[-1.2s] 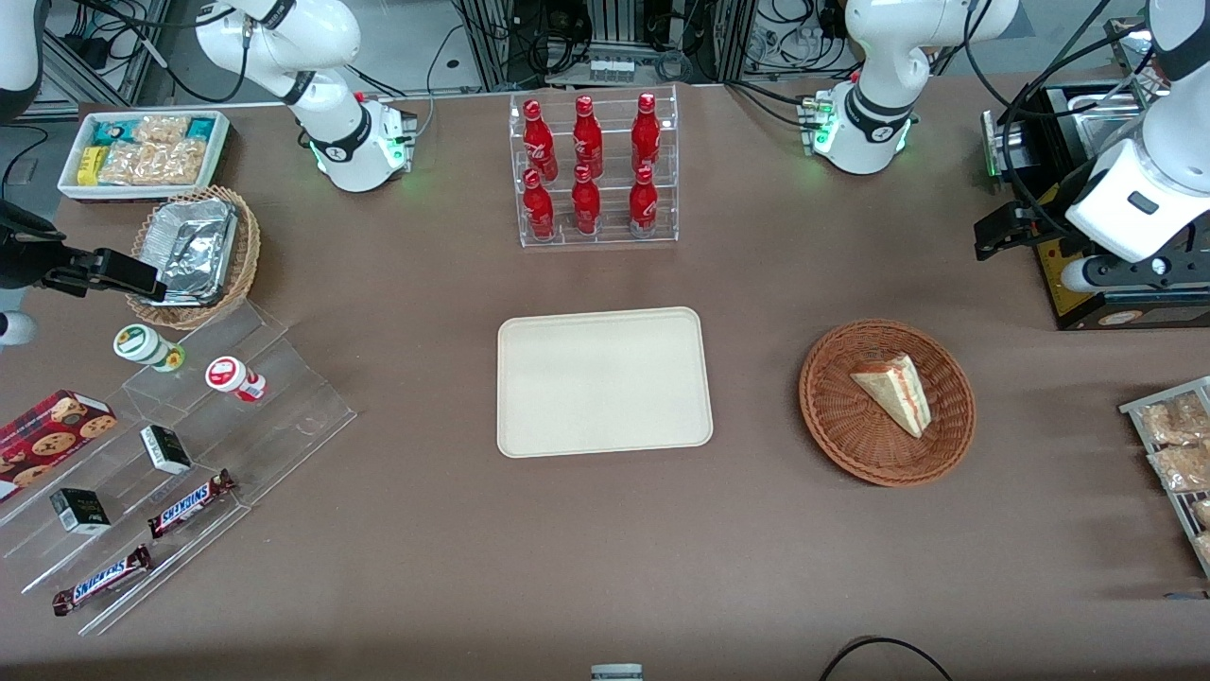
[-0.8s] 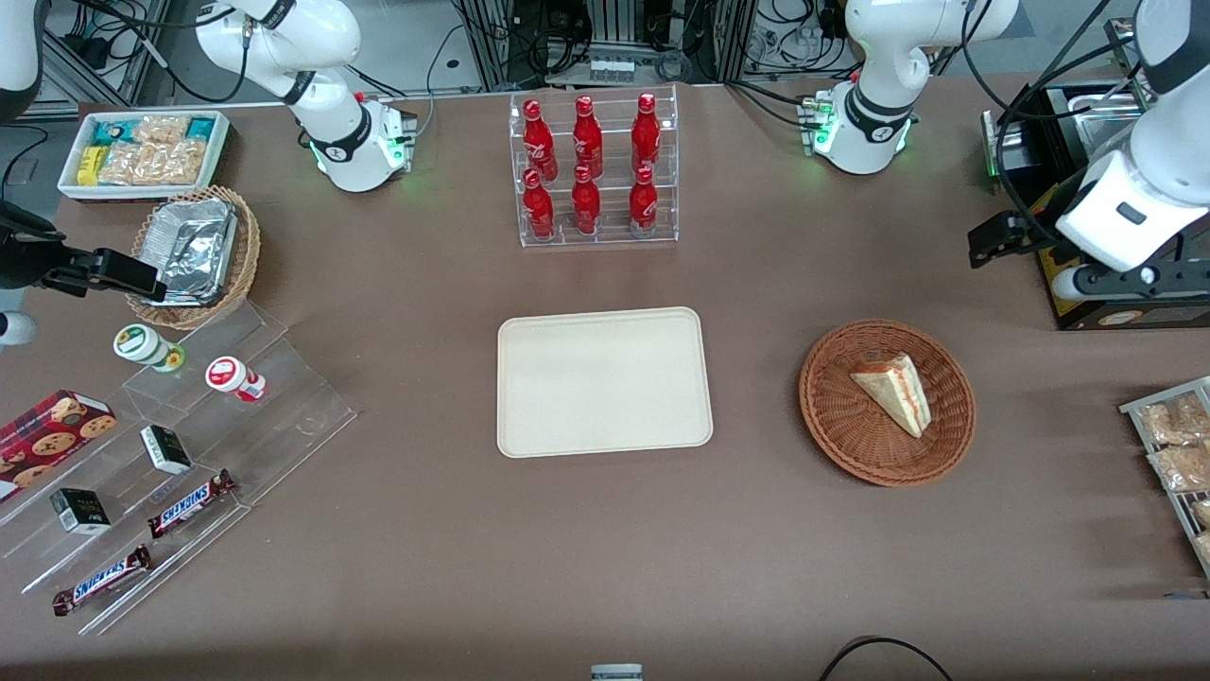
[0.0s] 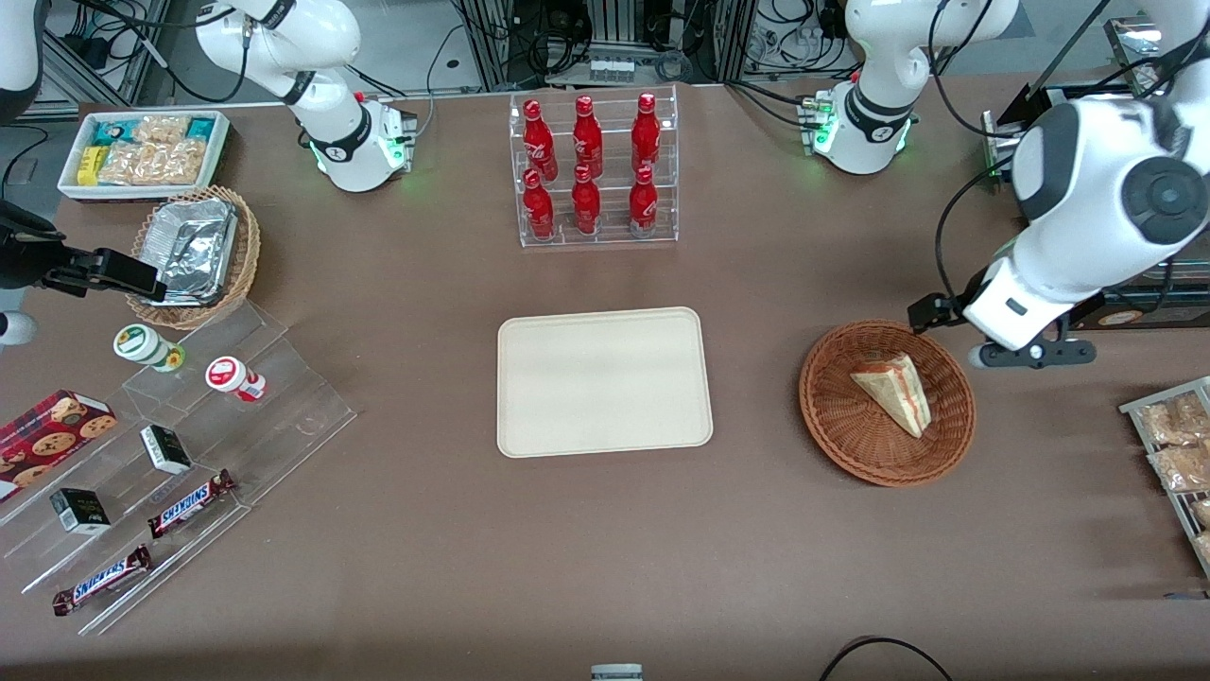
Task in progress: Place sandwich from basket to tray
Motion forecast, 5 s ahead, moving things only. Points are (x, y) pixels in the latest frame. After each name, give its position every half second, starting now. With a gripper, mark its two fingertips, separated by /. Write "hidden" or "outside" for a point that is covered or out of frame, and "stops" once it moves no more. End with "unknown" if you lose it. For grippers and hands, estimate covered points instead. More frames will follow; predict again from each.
triangular sandwich: (896, 392) (896, 392) (896, 392) (896, 392) (896, 392) (896, 392) (902, 377) (840, 367) (738, 363) (643, 363) (609, 376)
gripper: (917, 329)/(980, 326) (893, 348)/(949, 343) (891, 371)/(939, 352) (885, 387)/(926, 359) (876, 398)/(912, 367) (877, 389)/(901, 369) (897, 359)/(910, 352) (839, 342)/(848, 339) (733, 323)/(743, 323) (641, 334)/(651, 334) (602, 352)/(611, 351)

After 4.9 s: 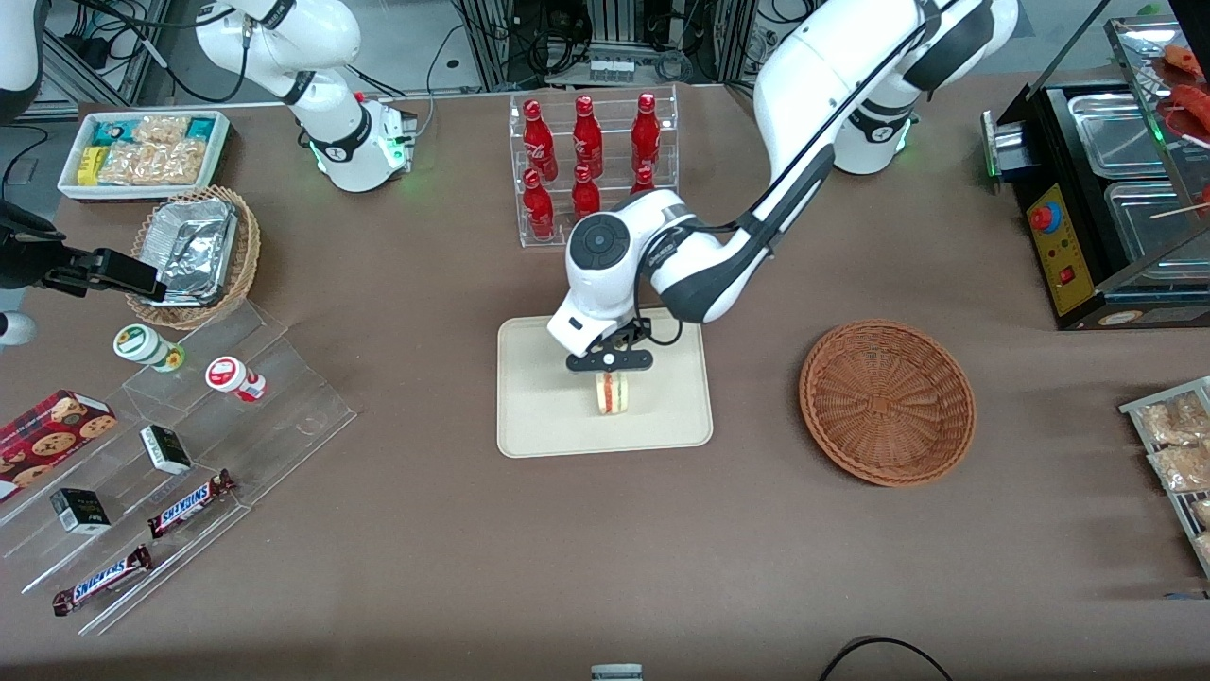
gripper: (606, 349)/(616, 348) (598, 359)/(607, 358) (599, 360)/(608, 359) (590, 362)/(614, 359) (571, 362)/(622, 355) (576, 335)/(633, 332) (683, 355)/(748, 348) (763, 356)/(830, 353) (837, 327)/(904, 328) (944, 258)/(1017, 263) unknown

